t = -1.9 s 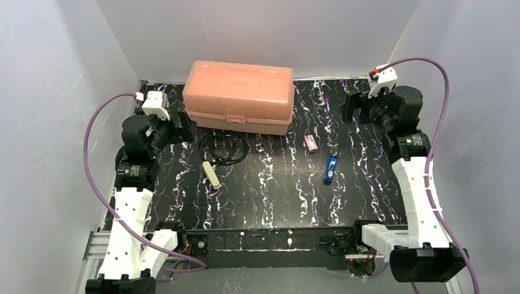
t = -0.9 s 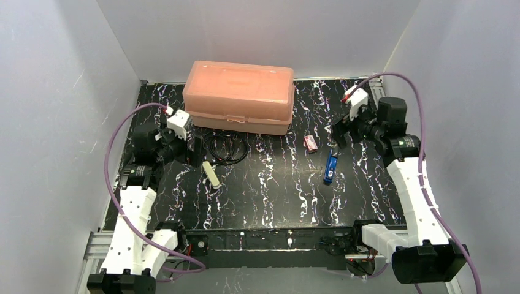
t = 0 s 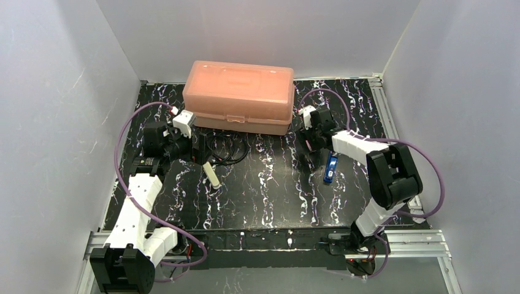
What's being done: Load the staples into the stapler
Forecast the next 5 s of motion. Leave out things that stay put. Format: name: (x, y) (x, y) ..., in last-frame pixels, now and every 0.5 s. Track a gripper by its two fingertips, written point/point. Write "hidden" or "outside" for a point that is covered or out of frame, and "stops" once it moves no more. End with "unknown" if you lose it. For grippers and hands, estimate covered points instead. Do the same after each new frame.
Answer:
red and white staple box: (310, 144) hidden hidden (300, 155) (288, 163) (280, 168) stops
robot's left gripper: (192, 143)/(212, 151) (195, 140)/(215, 148) (201, 141)/(219, 149) (205, 142)/(222, 149) (240, 152)/(251, 153) (262, 162)/(269, 160) (266, 163)/(270, 161) (268, 165)/(271, 164) stops
robot's right gripper: (306, 148)/(321, 140) (307, 145)/(316, 141) (306, 145)/(318, 140) (304, 146)/(311, 143) (283, 166)/(287, 160) (277, 170)/(280, 164) stops

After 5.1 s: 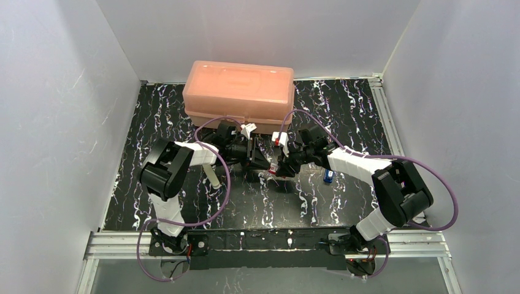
robot's left gripper: (269, 168)/(271, 167) (272, 170)/(273, 169) (272, 169)/(272, 169) (271, 171)/(271, 171) (270, 172)/(274, 171) (273, 173)/(276, 172) stops

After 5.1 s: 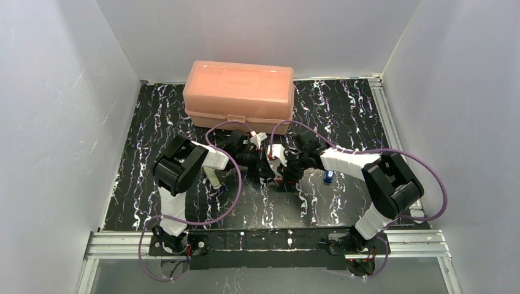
robot's right gripper: (284, 180)/(286, 172) (285, 180)/(286, 172) (291, 181)/(292, 173) (291, 182)/(292, 173) (291, 182)/(292, 174) (291, 182)/(292, 174) (291, 185)/(292, 173) (292, 181)/(293, 173) (293, 182)/(294, 174) (299, 182)/(300, 173) (300, 183)/(301, 173)

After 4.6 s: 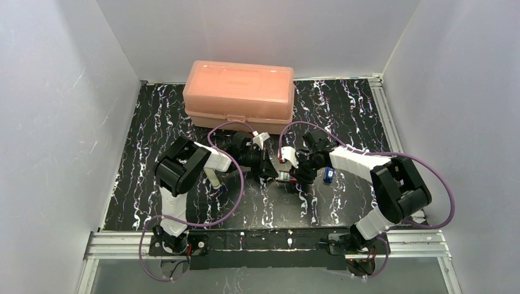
blue stapler: (331, 169) (331, 169) (331, 169) (331, 169) (331, 169) (331, 169) (332, 168) (324, 163) (310, 154) (298, 158) (292, 162)
robot's left gripper: (277, 175)/(277, 175) (274, 175)/(274, 175) (272, 175)/(272, 175) (271, 174)/(274, 174) (263, 167)/(275, 170) (252, 157)/(266, 169) (247, 155)/(261, 169) (253, 148)/(265, 163) (268, 139)/(274, 154) (279, 133)/(282, 149) (281, 145)/(283, 155)
robot's right gripper: (299, 183)/(300, 173) (300, 182)/(301, 174) (301, 182)/(302, 174) (302, 186)/(304, 169) (304, 177)/(311, 161) (328, 161)/(346, 150) (328, 159)/(344, 153) (327, 154)/(333, 152) (310, 152)/(313, 147) (295, 155)/(296, 149) (290, 158)/(291, 152)

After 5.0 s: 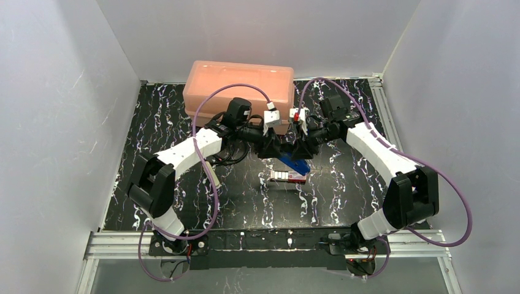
blue stapler: (292, 162) (294, 162) (293, 157) (295, 151) (292, 145) (291, 147) (292, 150) stops
robot's left gripper: (282, 146)/(282, 156) (286, 151)/(286, 153) (278, 150)/(278, 152) (272, 146)/(273, 149) (263, 150)/(264, 152) (264, 153)/(265, 155) (264, 158)/(265, 160) (264, 158)/(265, 160) (263, 157)/(265, 163) (257, 148)/(261, 165) (203, 139)/(216, 155)
robot's right gripper: (290, 158)/(291, 152) (291, 156)/(292, 151) (298, 146)/(300, 140) (309, 144)/(312, 138) (324, 141)/(324, 141) (321, 145)/(324, 141) (307, 124)/(310, 121) (316, 137)/(319, 133) (312, 129)/(317, 123) (301, 133)/(306, 126) (263, 158)/(268, 147)

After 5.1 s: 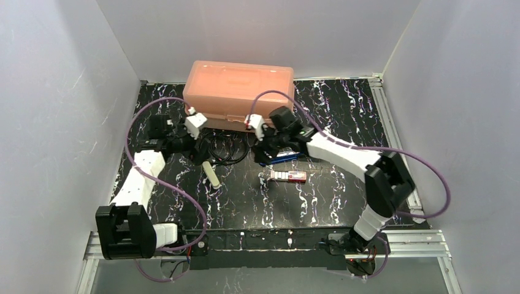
cream stapler: (211, 175) (212, 175) (214, 175) (226, 171) (244, 155) (250, 155) (254, 153) (259, 152) (261, 151) (257, 148) (254, 155)
robot's left gripper: (196, 141)/(210, 155) (158, 144)/(179, 145) (154, 141)/(176, 141) (178, 141)/(190, 146) (219, 143)/(222, 156) (240, 150)/(240, 159) (244, 155)/(244, 157) (245, 153)/(245, 156) (247, 154)/(247, 157) (242, 153)/(244, 161) (232, 148)/(239, 166)
robot's right gripper: (254, 161)/(259, 149) (208, 176)/(215, 164) (208, 178)/(215, 169) (224, 170)/(227, 164) (241, 158)/(241, 151) (245, 156)/(244, 150) (247, 153)/(246, 146) (265, 144)/(266, 138) (268, 145)/(269, 139) (262, 141)/(262, 135) (254, 152)/(254, 145)

